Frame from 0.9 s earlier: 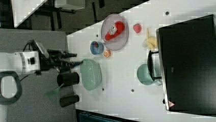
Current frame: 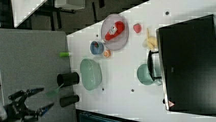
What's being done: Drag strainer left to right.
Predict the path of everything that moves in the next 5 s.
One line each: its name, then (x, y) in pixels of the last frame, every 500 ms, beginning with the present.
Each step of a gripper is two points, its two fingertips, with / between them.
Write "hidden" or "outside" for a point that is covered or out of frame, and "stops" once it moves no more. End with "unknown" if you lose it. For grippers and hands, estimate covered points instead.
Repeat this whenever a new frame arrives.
green oval strainer: (91, 74) (91, 74) (91, 74) (91, 74) (92, 74) (94, 74) (99, 74) (106, 73) (114, 72) (120, 72) (123, 72)
black robot gripper: (44, 89)/(54, 104) (58, 81)/(65, 95) (72, 73)/(77, 85) (83, 69)/(86, 80) (89, 68)/(92, 81) (95, 68)/(98, 81) (102, 66)/(104, 80) (110, 65)/(111, 80) (120, 65)/(121, 80) (125, 64)/(126, 80) (126, 64)/(128, 79)

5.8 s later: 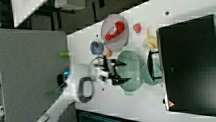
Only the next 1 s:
black robot gripper: (127, 64)/(131, 79) (101, 69)/(107, 83) (75, 74)/(83, 88)

